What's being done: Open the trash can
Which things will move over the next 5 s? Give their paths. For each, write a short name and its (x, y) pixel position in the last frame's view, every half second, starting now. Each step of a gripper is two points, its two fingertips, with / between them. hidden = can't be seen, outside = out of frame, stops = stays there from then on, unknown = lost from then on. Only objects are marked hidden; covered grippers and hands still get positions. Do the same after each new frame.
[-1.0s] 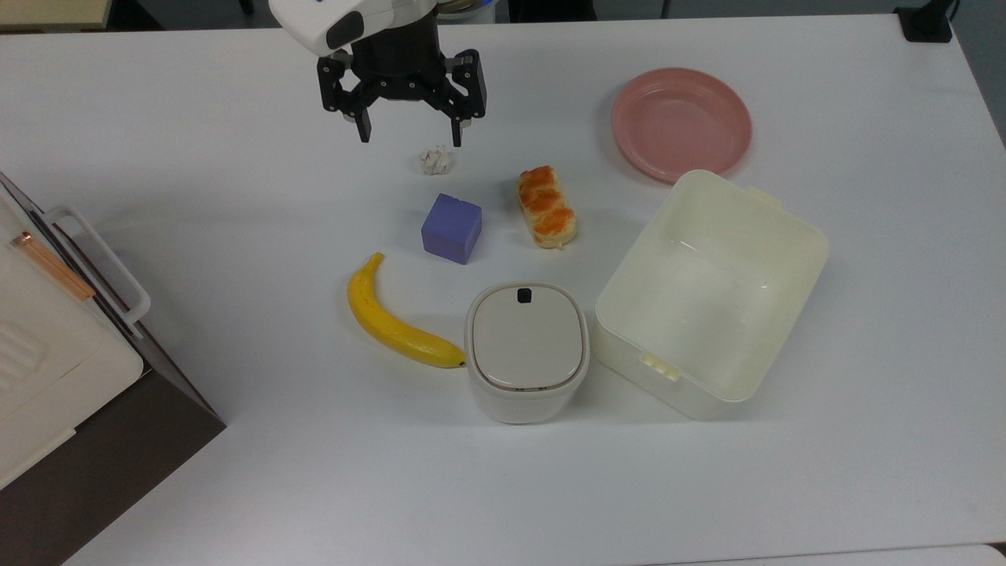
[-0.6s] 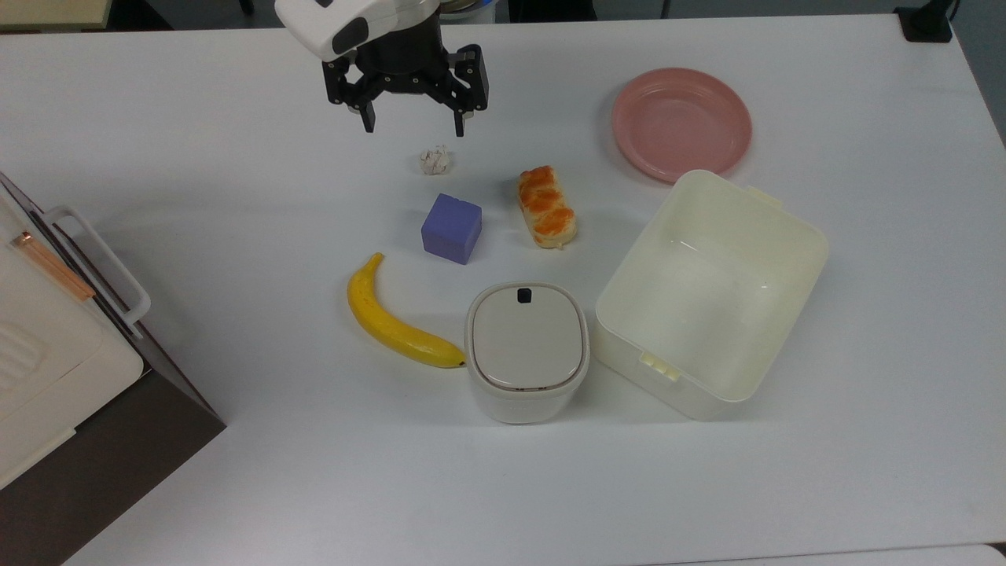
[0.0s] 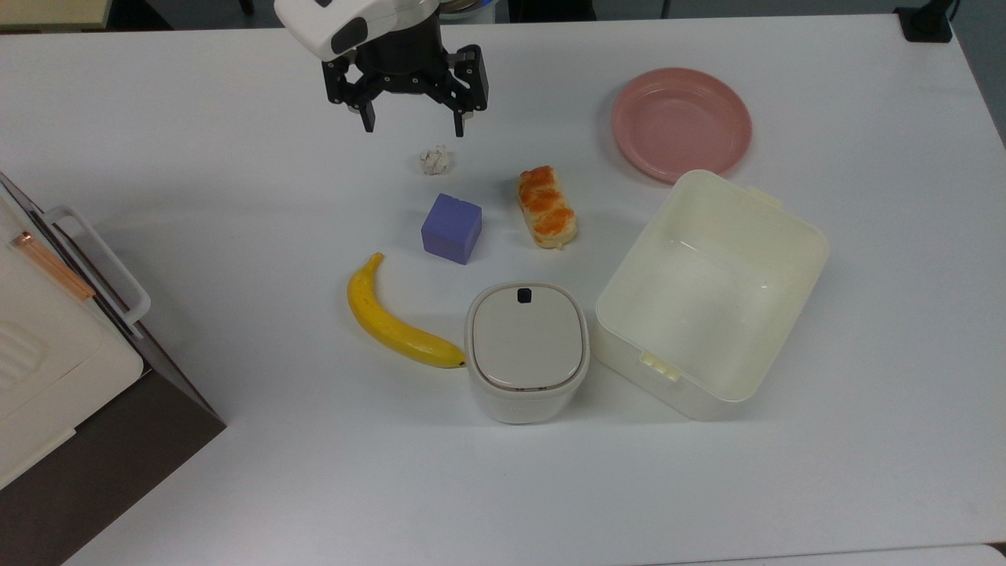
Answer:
gripper: (374, 127)/(456, 132) (374, 127)/(456, 132) (375, 128)/(456, 133) (384, 133)/(460, 136) (428, 143)/(451, 142) (431, 159)/(441, 159) (476, 298)/(477, 298) (532, 334)/(534, 334) (551, 346)/(552, 346) (548, 345)/(550, 345) (428, 273)/(473, 274)

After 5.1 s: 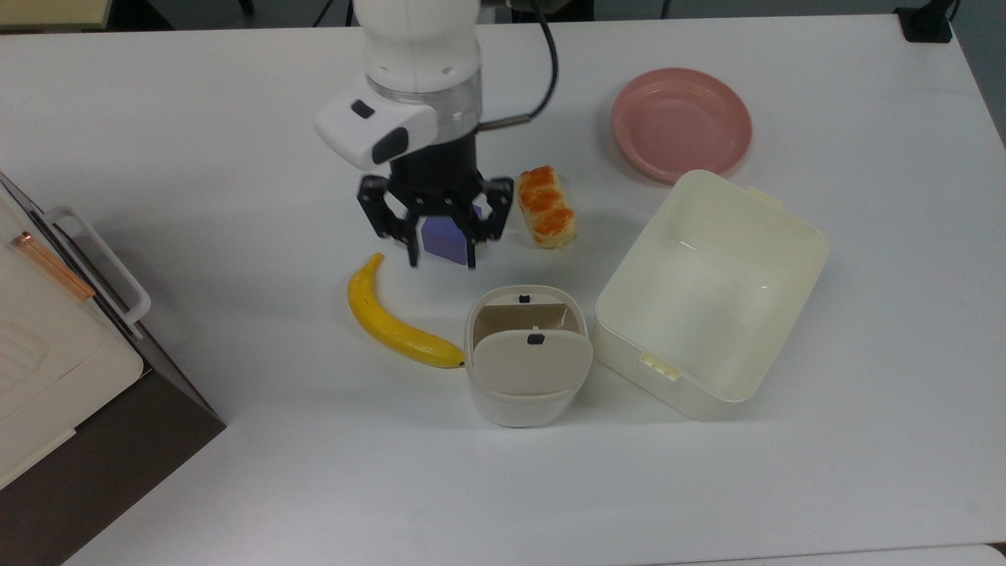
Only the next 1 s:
gripper: (418, 262)/(469, 263) (374, 185)/(459, 186) (374, 174)/(457, 175)

